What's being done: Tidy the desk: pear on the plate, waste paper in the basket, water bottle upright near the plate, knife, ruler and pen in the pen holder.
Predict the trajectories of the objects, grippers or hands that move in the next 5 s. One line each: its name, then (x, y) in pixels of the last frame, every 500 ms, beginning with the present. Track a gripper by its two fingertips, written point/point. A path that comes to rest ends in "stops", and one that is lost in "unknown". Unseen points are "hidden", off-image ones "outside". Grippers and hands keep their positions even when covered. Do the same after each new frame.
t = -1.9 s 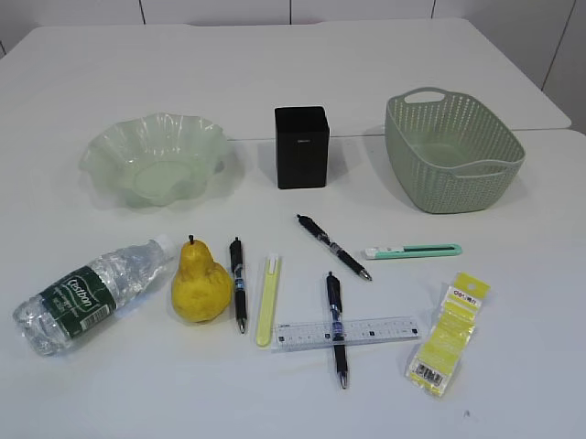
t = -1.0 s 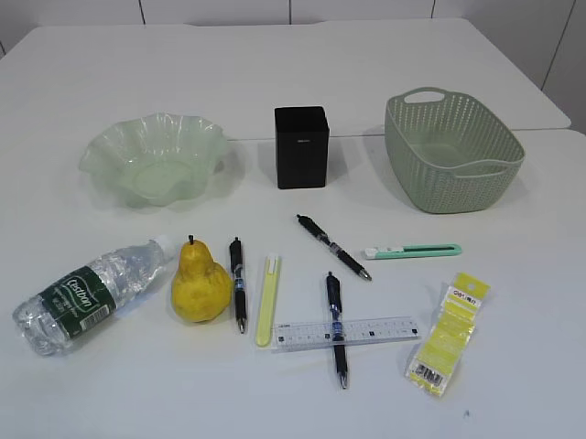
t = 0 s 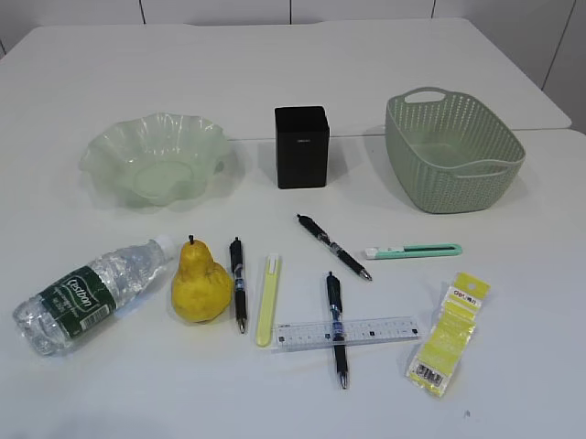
robot's left gripper: outside outside outside outside outside (13, 85)/(61, 99) (88, 159)/(135, 177) (113, 199)/(158, 216) (128, 206)/(173, 222) (148, 231)/(191, 247) (181, 234)/(221, 250)

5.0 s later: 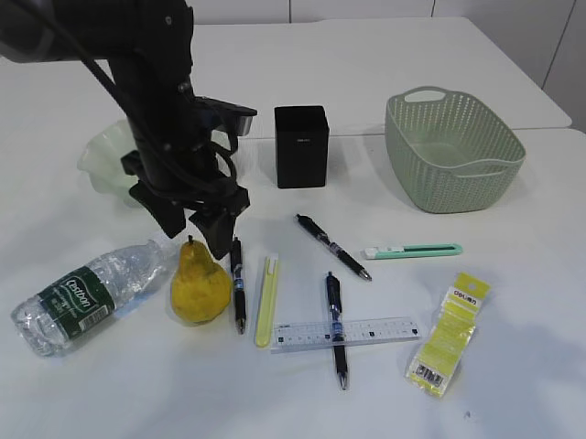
robot's left gripper: (179, 233)/(219, 250) (176, 232)/(215, 250) (179, 237)/(217, 254) (178, 246)/(216, 263) (173, 258)/(210, 275) (174, 271)/(211, 288) (175, 269)/(212, 286) (180, 259)/(217, 276) (185, 262)/(212, 274) (189, 263)/(208, 272) (188, 252)/(207, 261)

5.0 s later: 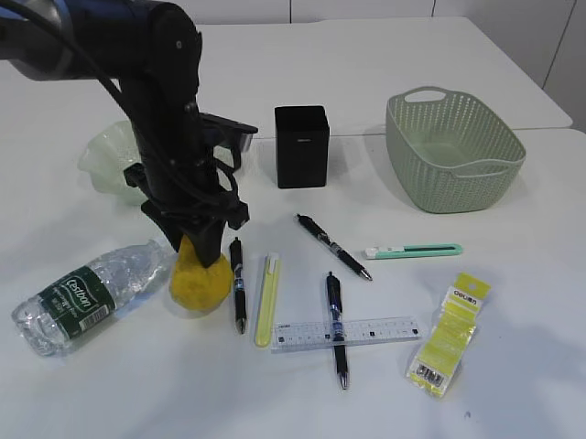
yellow pear: (200, 273) (185, 209) (162, 117) (152, 122) (142, 128) (151, 154) (149, 167) (153, 166) (160, 164) (164, 162) (165, 162)
robot's left gripper: (187, 249)/(207, 258) (171, 188)/(193, 197) (134, 81)/(158, 92) (67, 61)/(93, 69) (115, 104)/(137, 108) (138, 138)/(158, 142) (128, 152)/(148, 153) (135, 150)/(155, 151) (142, 144)/(169, 144) (128, 135)/(157, 133) (95, 104)/(126, 101)

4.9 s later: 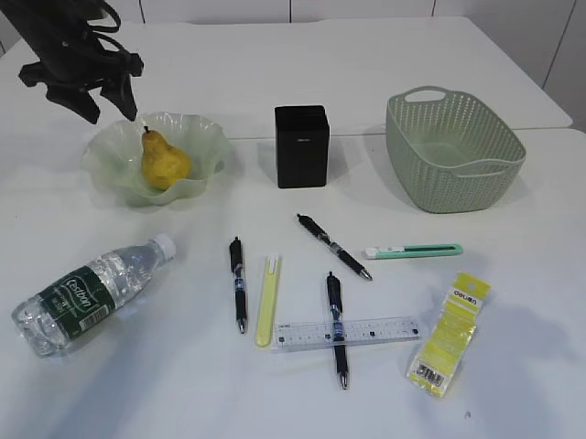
robot's left gripper: (100, 116)/(130, 113) (44, 29)/(80, 30) outside outside outside stops
robot's right gripper: outside outside (584, 262)/outside (553, 262)/outside (515, 293)/(571, 301) (479, 263)/(529, 257) (459, 283)/(489, 256) (452, 307)/(478, 280) (444, 314)/(466, 285) (440, 321)/(460, 291) (443, 339)/(461, 308)

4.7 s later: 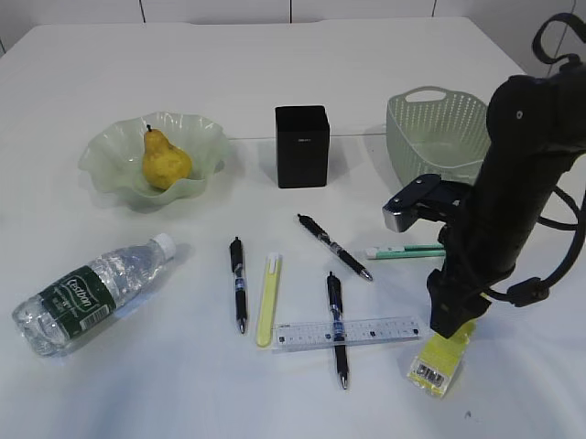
yellow packaging wrapper: (449, 334) (447, 335) (446, 337) (444, 323) (432, 292) (412, 202) (430, 129) (455, 113) (445, 134) (477, 144) (464, 155)
robot's right gripper: (442, 331)/(461, 301) (442, 342)/(460, 312) (440, 348)/(457, 320) (448, 334)/(448, 333) (449, 307)/(450, 306) (413, 192)/(414, 192) (441, 90)/(442, 90) (460, 110)/(461, 109) (457, 133)/(458, 133) (477, 142)/(478, 142) (454, 150)/(472, 151)

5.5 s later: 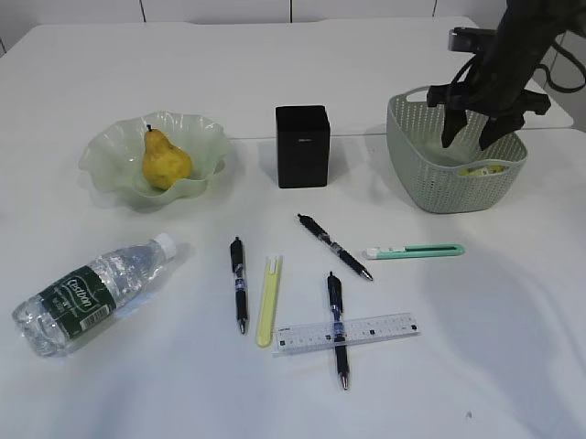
robot's left gripper: outside outside outside outside outside (14, 131)/(57, 146) (83, 204)/(122, 224) (98, 243)/(135, 262) (104, 270)/(137, 293) (103, 282)/(130, 303) (103, 282)/(125, 299)
robot's right gripper: (446, 142)/(480, 144) (472, 54)/(510, 55) (497, 9)/(539, 9) (532, 101)/(577, 99) (575, 210)/outside (579, 279)/outside (577, 298)/outside (574, 307)/outside (575, 312)/outside stops

